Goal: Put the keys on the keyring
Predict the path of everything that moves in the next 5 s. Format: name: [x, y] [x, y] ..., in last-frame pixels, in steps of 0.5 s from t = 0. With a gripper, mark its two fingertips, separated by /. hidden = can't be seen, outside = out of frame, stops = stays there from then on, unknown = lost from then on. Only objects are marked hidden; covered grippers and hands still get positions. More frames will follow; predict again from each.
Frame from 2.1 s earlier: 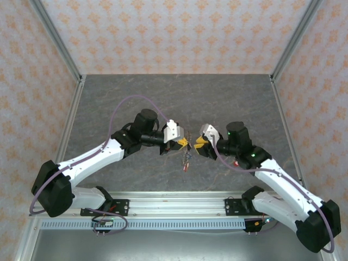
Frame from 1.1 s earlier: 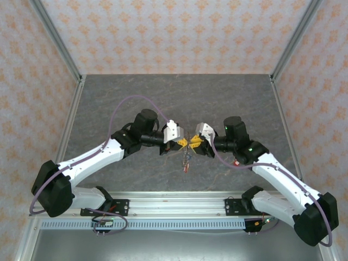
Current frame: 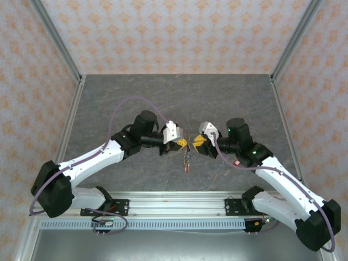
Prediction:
robot's right gripper: [194, 144]/[195, 141] [190, 146]/[191, 142] [188, 144]/[188, 143] [188, 143]/[188, 143] [188, 143]/[188, 143] [189, 145]/[190, 142] [189, 143]/[189, 143] [190, 143]/[190, 143] [189, 144]/[189, 143] [192, 145]/[192, 142] [192, 144]/[193, 142]

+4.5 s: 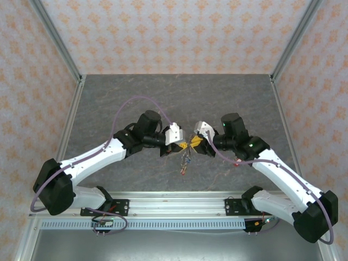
robot's right gripper: [191, 145]/[192, 142] [192, 145]/[192, 143] [195, 144]/[197, 140] [196, 147]/[198, 141] [193, 143]/[195, 139] [193, 142]/[193, 142] [194, 142]/[194, 142] [191, 141]/[191, 141] [194, 137]/[194, 137] [196, 146]/[197, 143] [192, 149]/[194, 142]

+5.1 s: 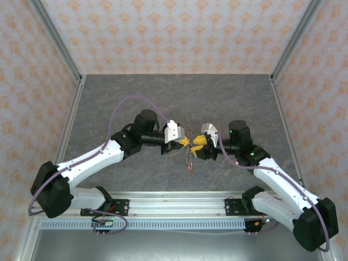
metal keyring disc with keys: [189, 147] [189, 148] [188, 148] [180, 150] [173, 155] [174, 162] [177, 164] stops
key with black tag: [191, 146] [191, 147] [190, 150] [182, 153] [178, 157] [188, 167] [193, 176] stops
robot's left gripper: [188, 142]/[188, 142] [188, 142]/[188, 142] [188, 143]/[188, 143] [181, 147]/[181, 147] [172, 150]/[172, 150] [188, 161]/[188, 161] [191, 166]/[190, 170] [171, 152]/[174, 156] [156, 154]/[165, 155] [161, 161]/[166, 161] [164, 159]/[168, 159]
robot's right gripper: [192, 149]/[194, 142] [192, 145]/[192, 143] [193, 145]/[193, 145] [197, 138]/[200, 134] [207, 127]/[212, 125] [213, 133]/[218, 134] [208, 147]/[213, 149] [196, 156]/[201, 158] [191, 157]/[196, 159] stops

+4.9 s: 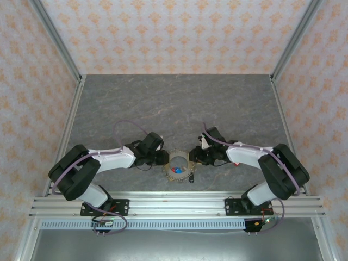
metal keyring disc with keys: [178, 165] [179, 165] [179, 163] [178, 153] [177, 142] [176, 134] [178, 125] [179, 117] [180, 111] stops
key with black tag: [191, 177] [191, 178] [189, 177] [186, 172] [183, 160] [183, 153] [185, 146] [187, 141] [188, 137] stops
robot's left gripper: [164, 160]/[168, 159] [165, 159]/[168, 159] [165, 158]/[170, 158] [159, 149]/[170, 146] [164, 142]/[170, 139] [167, 130]/[167, 130] [168, 121]/[169, 121] [169, 109]/[169, 109] [169, 106]/[169, 106] stops
robot's right gripper: [189, 159]/[194, 160] [190, 160]/[193, 161] [192, 159]/[192, 159] [192, 148]/[192, 148] [191, 139]/[191, 139] [192, 132]/[192, 132] [201, 123]/[203, 123] [203, 129]/[205, 127] [195, 135]/[196, 133] [193, 134]/[194, 133] [192, 131]/[193, 129]

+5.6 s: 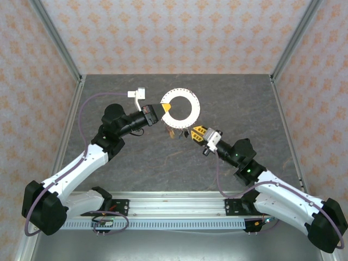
metal keyring disc with keys: [180, 108] [180, 108] [180, 108] [179, 108] [179, 107] [179, 107] [179, 107] [179, 106] [179, 109] [179, 111] [179, 115]
robot's left gripper: [169, 105]/[169, 105] [169, 105]/[169, 105] [168, 105]/[169, 105] [168, 105]/[169, 105] [168, 105]/[168, 105] [168, 105]/[168, 105] [168, 105]/[168, 105] [168, 104]/[168, 104] [168, 107]/[168, 107] [166, 110]/[168, 109] [166, 118]/[167, 117]
robot's right gripper: [192, 131]/[194, 128] [192, 130]/[193, 128] [191, 129]/[193, 126] [192, 127]/[193, 125] [192, 127]/[194, 125] [192, 125]/[193, 123] [192, 124]/[193, 123] [194, 122]/[194, 122] [194, 123]/[194, 123] [194, 124]/[194, 124] [195, 128]/[195, 128]

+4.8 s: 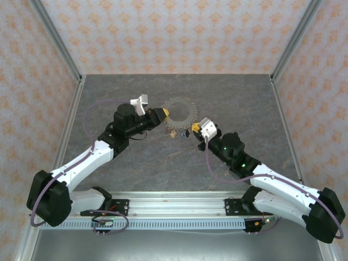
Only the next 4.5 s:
metal keyring disc with keys: [179, 113] [179, 120] [183, 133] [187, 138] [184, 142] [184, 147] [188, 149] [188, 150] [185, 151] [184, 151]
key with black tag: [187, 133] [186, 138] [187, 138] [189, 147] [187, 150] [184, 152] [189, 155] [190, 158] [187, 160] [185, 160]
robot's left gripper: [166, 113]/[168, 112] [166, 119]/[167, 118] [163, 129]/[166, 126] [155, 136]/[161, 132] [154, 127]/[161, 128] [174, 135]/[176, 140] [178, 141]/[180, 146] [181, 146]/[181, 152] stops
robot's right gripper: [194, 125]/[194, 125] [195, 129]/[195, 129] [194, 130]/[194, 130] [195, 138]/[195, 138] [190, 144]/[190, 144] [189, 142]/[189, 142] [189, 145]/[189, 145] [189, 147]/[189, 147] [187, 149]/[187, 149] [186, 150]/[186, 150]

